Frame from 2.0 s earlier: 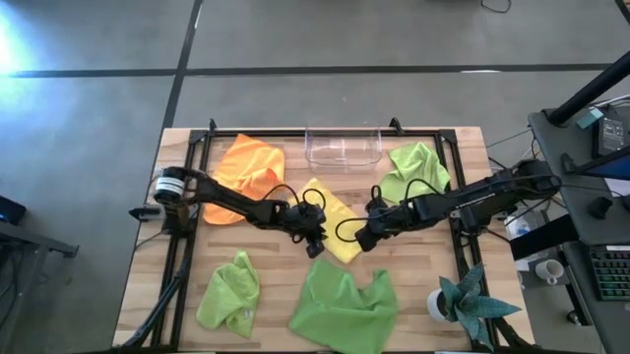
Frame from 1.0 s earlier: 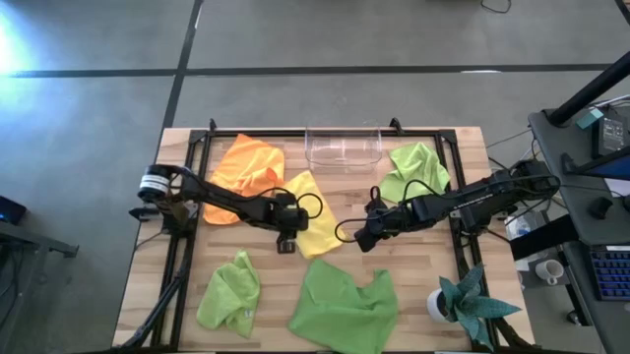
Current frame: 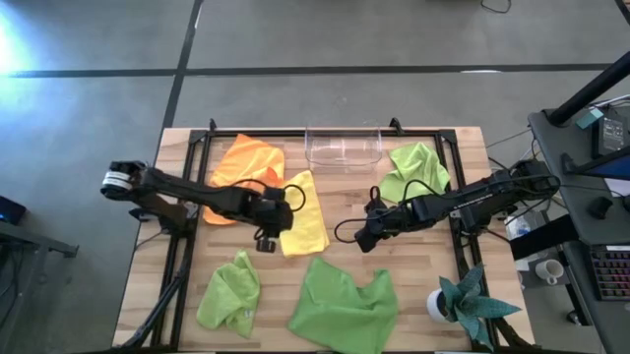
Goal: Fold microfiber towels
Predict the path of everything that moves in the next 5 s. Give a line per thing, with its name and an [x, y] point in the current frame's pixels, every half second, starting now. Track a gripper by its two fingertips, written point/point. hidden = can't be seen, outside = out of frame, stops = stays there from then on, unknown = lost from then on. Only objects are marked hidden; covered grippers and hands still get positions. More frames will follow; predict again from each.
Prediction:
robot's left gripper: [285, 222]/[284, 229] [283, 242]/[281, 248] [281, 246]/[280, 256] [287, 247]/[286, 258] [288, 248]/[288, 258] [292, 253]/[292, 254] [295, 256]/[295, 256] [296, 256]/[296, 256] [297, 252]/[297, 252] stops
robot's right gripper: [361, 234]/[364, 232] [362, 234]/[363, 232] [361, 233]/[363, 231] [361, 234]/[363, 230] [359, 234]/[361, 230] [344, 233]/[345, 229] [339, 242]/[338, 237] [336, 248]/[333, 239] [326, 254]/[324, 245] [322, 258]/[321, 249] [329, 254]/[329, 246]

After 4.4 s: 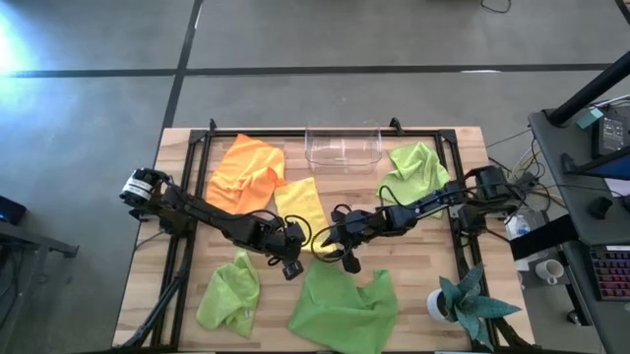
robot's left gripper: [300, 251]/[300, 252] [300, 251]/[300, 251] [300, 251]/[301, 251] [300, 256]/[300, 257] [291, 243]/[291, 243] [289, 225]/[289, 225] [288, 216]/[288, 216] [288, 214]/[289, 214] [288, 206]/[292, 213] [291, 221]/[294, 229] [292, 240]/[293, 249]
robot's right gripper: [323, 257]/[321, 248] [328, 256]/[327, 247] [328, 250]/[328, 248] [331, 251]/[331, 251] [324, 237]/[324, 237] [322, 223]/[322, 223] [317, 213]/[317, 213] [317, 212]/[317, 212] [316, 211]/[318, 205] [340, 210]/[340, 205] [340, 229]/[339, 223]

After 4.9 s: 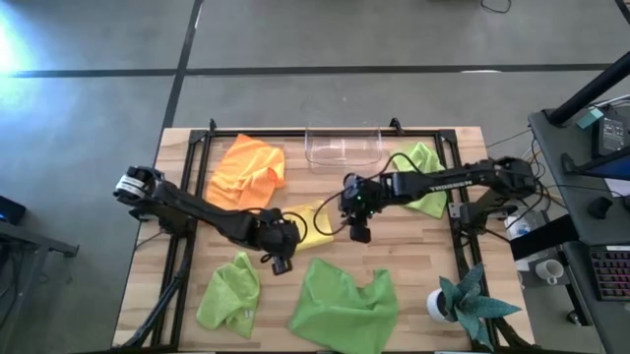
yellow microfiber towel: [307, 225] [307, 225] [307, 225] [307, 225] [308, 225] [311, 222] [315, 218] [319, 214] [335, 196] [342, 162] [339, 142]
robot's left gripper: [290, 239]/[292, 248] [295, 245]/[297, 253] [293, 242]/[295, 250] [291, 241]/[293, 249] [289, 241]/[290, 244] [292, 244]/[292, 244] [300, 239]/[300, 239] [317, 223]/[317, 223] [331, 197]/[331, 197] [332, 159]/[333, 159] [326, 124]/[326, 124]
robot's right gripper: [341, 225]/[341, 219] [331, 239]/[330, 232] [330, 242]/[328, 234] [325, 244]/[322, 233] [325, 247]/[322, 236] [324, 237]/[323, 232] [327, 232]/[327, 231] [336, 219]/[336, 218] [345, 197]/[345, 197] [345, 162]/[345, 162] [341, 125]/[341, 125]

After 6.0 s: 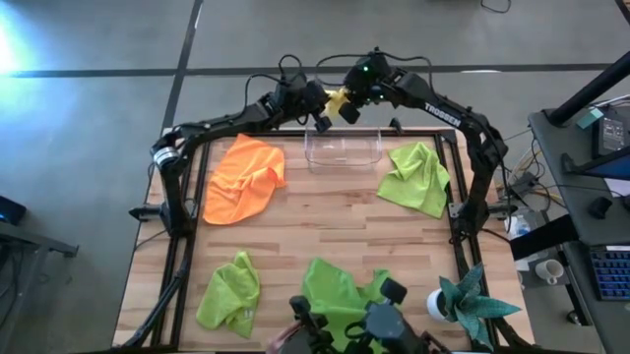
yellow microfiber towel: [335, 101] [338, 105] [338, 117] [337, 126] [337, 129] [337, 134] [337, 146] [337, 150] [337, 151] [337, 154] [336, 156]
robot's left gripper: [330, 97]/[330, 97] [332, 104]/[332, 104] [328, 122]/[328, 123] [324, 137]/[324, 137] [324, 142]/[325, 142] [324, 149]/[324, 150] [323, 152]/[323, 152] [323, 152]/[323, 152] [323, 151]/[323, 151] [323, 148]/[324, 154] [326, 133]/[327, 140]
robot's right gripper: [346, 95]/[346, 95] [353, 88]/[354, 88] [351, 117]/[351, 117] [355, 134]/[355, 134] [356, 142]/[356, 142] [355, 146]/[356, 146] [355, 150]/[355, 150] [355, 153]/[355, 153] [354, 153]/[356, 149] [352, 151]/[356, 146] [350, 149]/[352, 145]

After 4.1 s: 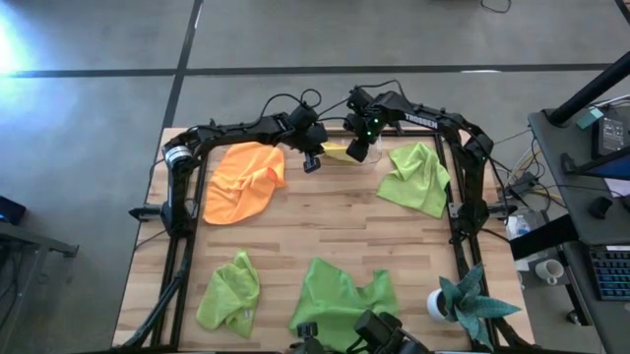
robot's left gripper: [323, 151]/[323, 151] [323, 148]/[324, 154] [323, 126]/[324, 133] [305, 104]/[308, 111] [289, 105]/[293, 112] stops
robot's right gripper: [354, 154]/[356, 149] [351, 149]/[354, 145] [349, 149]/[351, 146] [351, 146]/[351, 146] [347, 146]/[347, 146] [346, 158]/[346, 158] [347, 162]/[347, 162] [349, 153]/[349, 153] [350, 148]/[350, 148] [349, 157]/[349, 157] [345, 160]/[345, 160]

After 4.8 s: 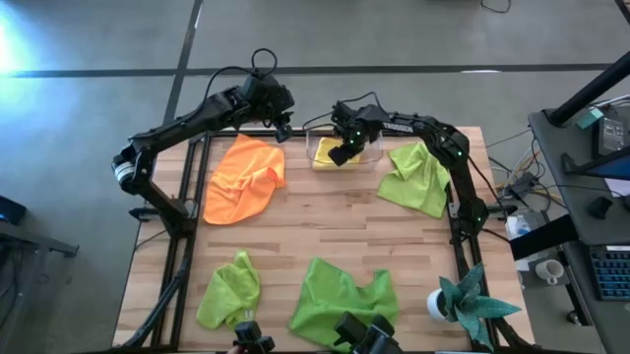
robot's left gripper: [288, 104]/[292, 112] [288, 104]/[292, 112] [288, 105]/[292, 112] [288, 105]/[291, 112] [287, 117]/[290, 125] [292, 138]/[294, 145] [304, 187]/[305, 195] [321, 236]/[321, 244] [320, 254]/[320, 262] stops
robot's right gripper: [346, 158]/[346, 158] [345, 154]/[345, 154] [345, 143]/[345, 143] [345, 133]/[345, 133] [353, 129]/[353, 129] [353, 155]/[353, 155] [365, 211]/[365, 211] [372, 263]/[372, 263] [378, 276]/[378, 276] stops

